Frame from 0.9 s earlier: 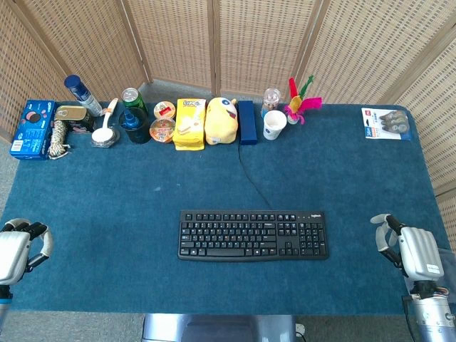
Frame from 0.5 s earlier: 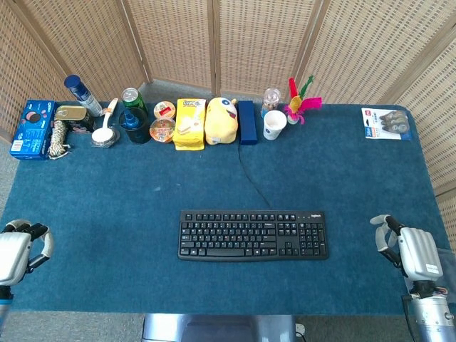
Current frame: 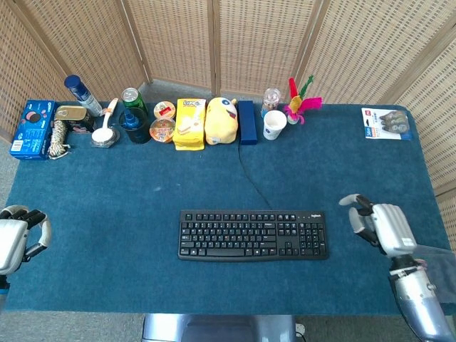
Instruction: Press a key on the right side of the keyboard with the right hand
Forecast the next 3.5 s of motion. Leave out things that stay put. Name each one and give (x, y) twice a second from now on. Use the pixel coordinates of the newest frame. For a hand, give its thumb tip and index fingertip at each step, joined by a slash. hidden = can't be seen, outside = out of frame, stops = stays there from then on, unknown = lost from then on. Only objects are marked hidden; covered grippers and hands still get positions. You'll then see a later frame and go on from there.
left robot hand: (45, 218)/(40, 221) (48, 218)/(42, 221) (49, 217)/(43, 221) (48, 218)/(41, 221) (45, 219)/(39, 222) (44, 219)/(39, 222) (43, 222)/(37, 225) (38, 230)/(33, 234)
right robot hand: (353, 209)/(340, 204) (317, 208)/(309, 212) (303, 213)/(301, 225) (303, 217)/(303, 232) (303, 216)/(302, 231) (304, 216)/(302, 231) (314, 207)/(312, 220) (340, 205)/(334, 209)

